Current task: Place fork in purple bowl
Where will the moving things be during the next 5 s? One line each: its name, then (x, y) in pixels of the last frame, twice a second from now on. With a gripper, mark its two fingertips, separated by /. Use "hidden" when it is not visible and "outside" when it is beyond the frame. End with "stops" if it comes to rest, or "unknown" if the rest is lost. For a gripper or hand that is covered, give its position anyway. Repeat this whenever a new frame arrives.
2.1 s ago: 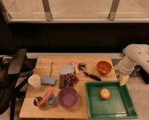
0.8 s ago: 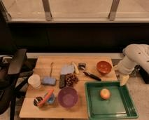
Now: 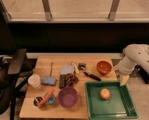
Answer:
robot's right gripper: (121, 85)/(112, 71) (116, 84)/(103, 72) (99, 83)/(85, 73) (91, 83)/(77, 74) (91, 83)/(77, 73) (85, 77)/(71, 69) (75, 70)/(61, 64) (68, 69)/(54, 64) (68, 69)/(54, 64) (61, 67)/(48, 62) (56, 65)/(42, 61)

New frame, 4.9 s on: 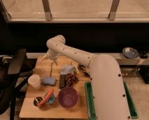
metal fork: (51, 69) (51, 69) (51, 69) (51, 69) (51, 69) (51, 69) (51, 69) (51, 69) (51, 69) (50, 69) (47, 70)
robot's right gripper: (57, 66)/(43, 61) (55, 65)/(41, 62) (55, 65)/(41, 62) (55, 65)/(42, 62) (54, 65)/(41, 62) (55, 65)/(42, 62) (55, 66)/(43, 62) (55, 67)/(43, 63) (54, 68)/(44, 64) (51, 67)/(48, 66) (50, 67)/(49, 67)

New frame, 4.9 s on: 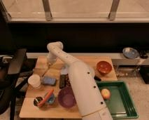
metal fork: (47, 70) (46, 69) (45, 66) (49, 65) (52, 68) (55, 74) (57, 77) (59, 80) (62, 84) (64, 88) (65, 92)
robot's right gripper: (50, 67)/(49, 67) (50, 66)/(49, 66) (48, 62)/(48, 62) (52, 62)/(51, 61) (55, 63)/(54, 63) (58, 69)/(57, 69) (60, 73)/(60, 73) (61, 73)/(60, 73) (64, 77)/(63, 76) (69, 82)/(68, 82) (69, 87)/(68, 87)

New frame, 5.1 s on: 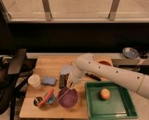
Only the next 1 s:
metal fork: (65, 92) (65, 96) (64, 100)
robot's right gripper: (70, 88)/(68, 87) (74, 94)/(64, 87) (73, 96)/(62, 89)

